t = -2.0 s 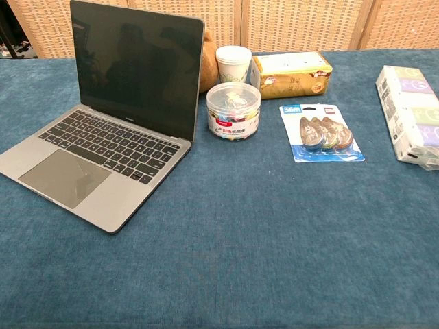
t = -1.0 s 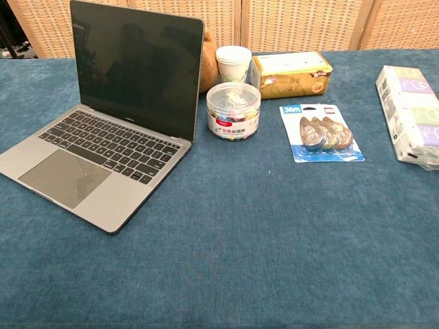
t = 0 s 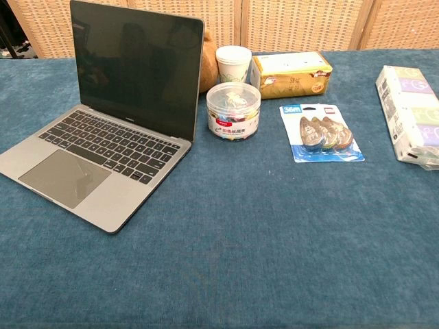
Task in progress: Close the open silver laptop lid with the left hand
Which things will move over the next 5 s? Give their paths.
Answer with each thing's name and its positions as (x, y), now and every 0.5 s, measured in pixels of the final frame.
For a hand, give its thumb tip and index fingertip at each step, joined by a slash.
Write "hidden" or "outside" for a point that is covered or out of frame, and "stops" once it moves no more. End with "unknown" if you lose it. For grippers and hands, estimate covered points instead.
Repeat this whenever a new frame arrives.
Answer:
black five-fingered robot hand: outside outside (53, 34)/(81, 0) (65, 29)/(94, 0) (88, 28)/(118, 0) (113, 40)/(144, 0) (115, 47)/(152, 8) (114, 49)/(150, 10) (113, 49)/(148, 11) (108, 41)/(141, 10) (98, 41)/(130, 12)

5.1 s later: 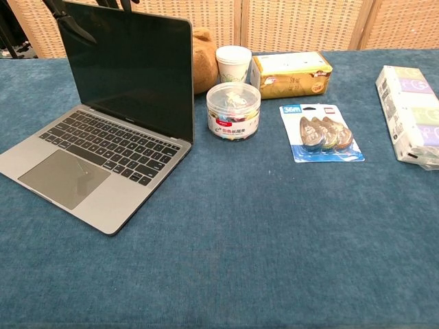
silver laptop: (106, 119) (104, 120) (101, 122) (98, 125) (94, 131) (91, 139) (90, 149) (91, 160) (93, 165) stops
black five-fingered robot hand: (95, 42)/(128, 12) (87, 41)/(121, 13) (77, 40)/(115, 13) (68, 52)/(108, 24) (52, 66)/(99, 39) (42, 90)/(92, 63) (28, 114)/(82, 87) (20, 154)/(75, 127) (15, 196)/(70, 169) (11, 212)/(64, 184) (10, 213)/(59, 184)

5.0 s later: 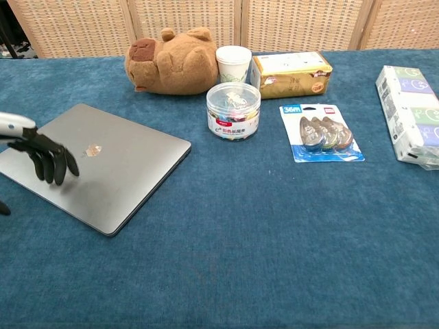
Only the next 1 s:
black five-fingered robot hand: (10, 213)/(59, 184) (0, 113)/(38, 85) outside

